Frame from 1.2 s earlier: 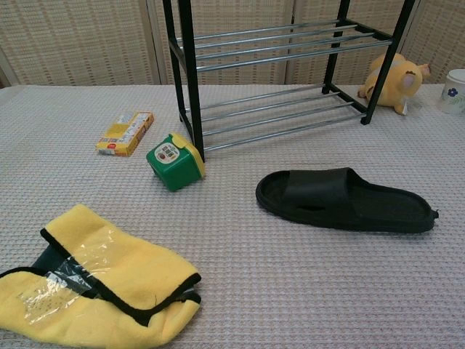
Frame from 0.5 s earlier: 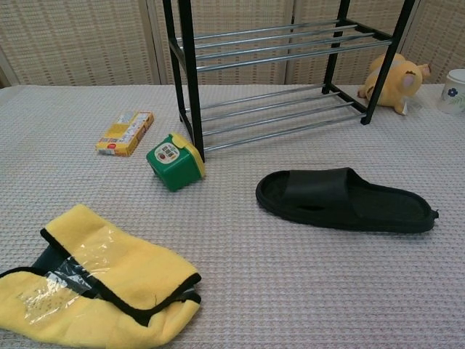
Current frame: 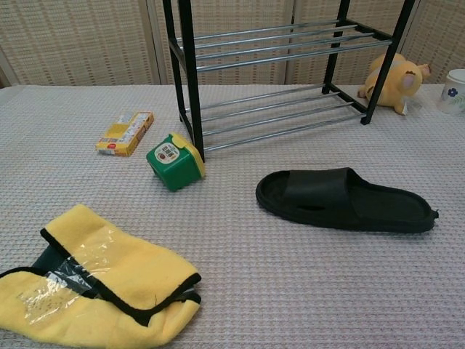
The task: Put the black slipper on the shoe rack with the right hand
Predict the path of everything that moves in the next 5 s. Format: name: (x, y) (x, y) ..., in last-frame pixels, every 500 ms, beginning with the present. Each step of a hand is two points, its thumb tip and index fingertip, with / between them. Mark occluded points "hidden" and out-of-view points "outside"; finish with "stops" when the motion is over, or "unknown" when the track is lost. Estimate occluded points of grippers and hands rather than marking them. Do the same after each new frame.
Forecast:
black slipper: (343, 201) (343, 201) (343, 201) (340, 200) (335, 192) (339, 149) (333, 121) (313, 111) (292, 108) (280, 105) (280, 110)
five-fingered robot hand: outside (440, 232)/(412, 147) (400, 233)/(373, 156) (383, 233)/(358, 165) (371, 225)/(352, 168) (373, 186)/(363, 131) (359, 155)/(358, 106) (335, 139)/(337, 100) (308, 133)/(315, 98) (294, 130)/(303, 95) (292, 134)/(304, 93)

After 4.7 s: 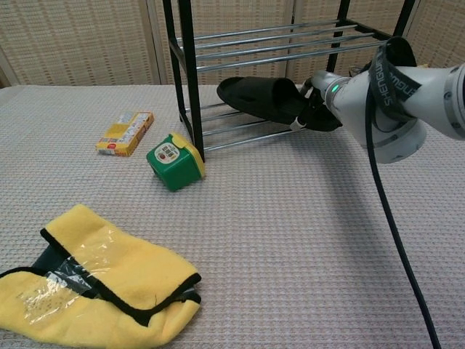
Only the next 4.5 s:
black slipper: (278, 103) (281, 112) (282, 112) (282, 114) (282, 115) (280, 116) (275, 117) stops
five-fingered robot hand: (291, 128)/(300, 94) (293, 135)/(306, 91) (296, 134)/(308, 88) (299, 138)/(308, 89) (300, 142)/(309, 93) (291, 145)/(301, 95) (279, 147)/(288, 95) (274, 147)/(281, 92) (316, 133)/(314, 63) (439, 143)/(421, 47)

